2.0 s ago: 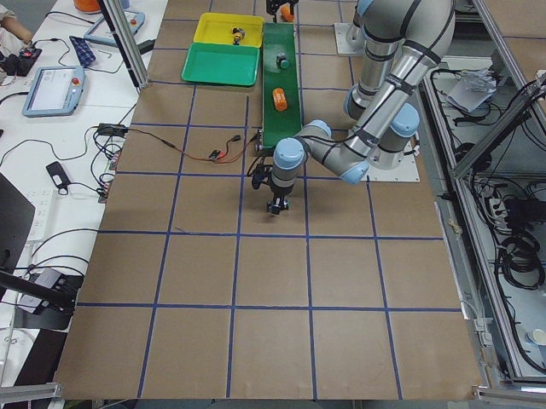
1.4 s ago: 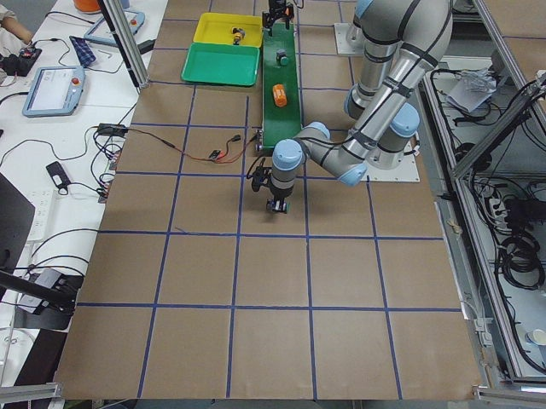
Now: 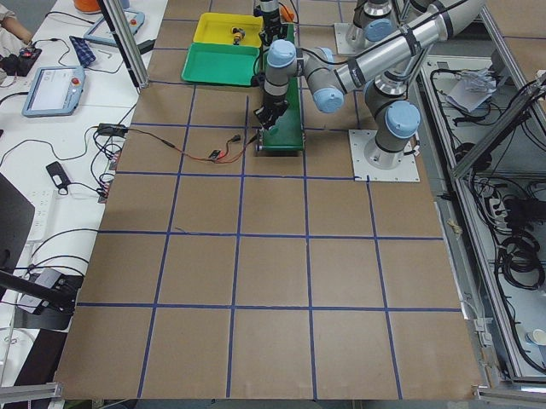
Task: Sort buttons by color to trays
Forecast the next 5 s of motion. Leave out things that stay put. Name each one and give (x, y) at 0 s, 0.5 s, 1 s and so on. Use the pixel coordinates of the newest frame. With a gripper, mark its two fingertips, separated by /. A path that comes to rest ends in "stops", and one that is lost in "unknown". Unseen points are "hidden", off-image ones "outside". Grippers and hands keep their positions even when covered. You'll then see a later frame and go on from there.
green push button: hidden hidden (250, 38) (238, 48) (236, 54) (235, 60) stops
green push button: (270, 125) (279, 117) (285, 111) (284, 107) (284, 104) (283, 102) (283, 99) (283, 96) (282, 92) (282, 89) (282, 86)
orange cylinder: hidden hidden (279, 81) (279, 79) (279, 75) (278, 71) (278, 69) (278, 66) (278, 63) (278, 61) (278, 58)
robot's left gripper: (265, 129)/(272, 126) (275, 111)/(282, 110) (276, 107)/(291, 105) (267, 95)/(289, 93) (263, 77)/(285, 70) (257, 69)/(273, 55) (248, 69)/(256, 53) (251, 69)/(255, 52) stops
robot's right gripper: (272, 54)/(282, 49) (266, 47)/(273, 44) (240, 37)/(248, 35) (231, 50)/(238, 47) (231, 53)/(238, 50) (227, 48)/(238, 44) (234, 26)/(245, 23) (248, 6)/(262, 2) outside (270, 12)/(286, 3) (271, 17)/(287, 9)

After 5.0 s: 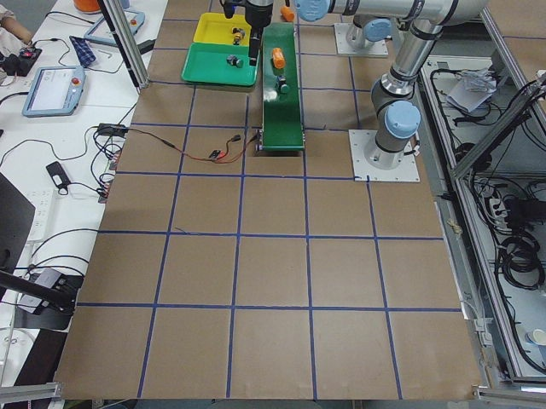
green push button: (282, 85) (282, 82) (282, 79) (282, 77) (282, 74) (280, 69) (277, 64) (261, 64) (237, 66) (221, 68) (221, 68)
orange cylinder: (278, 58) (278, 55) (278, 53) (278, 51) (278, 49) (278, 46) (277, 44) (277, 41) (277, 38) (277, 36) (277, 34)
robot's right gripper: (272, 17)/(288, 9) (273, 24)/(290, 16) (275, 32)/(292, 24) (275, 50)/(292, 43) (272, 60)/(289, 54) (272, 68)/(289, 61) (275, 67)/(282, 64) (249, 50)/(255, 48) (221, 53)/(227, 51) (218, 51)/(232, 46) (239, 27)/(248, 18)

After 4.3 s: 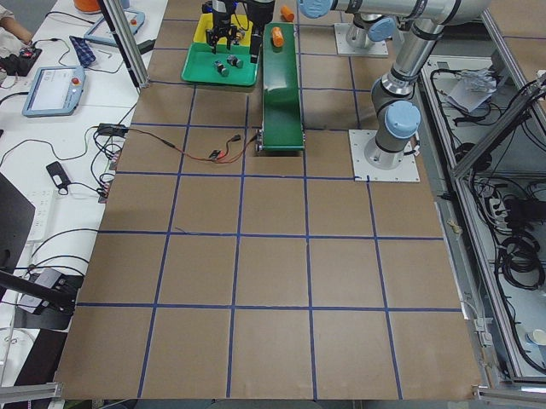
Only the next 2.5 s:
robot's right gripper: (216, 55)/(229, 52) (230, 37)/(242, 29) (259, 11)/(262, 0) outside outside outside

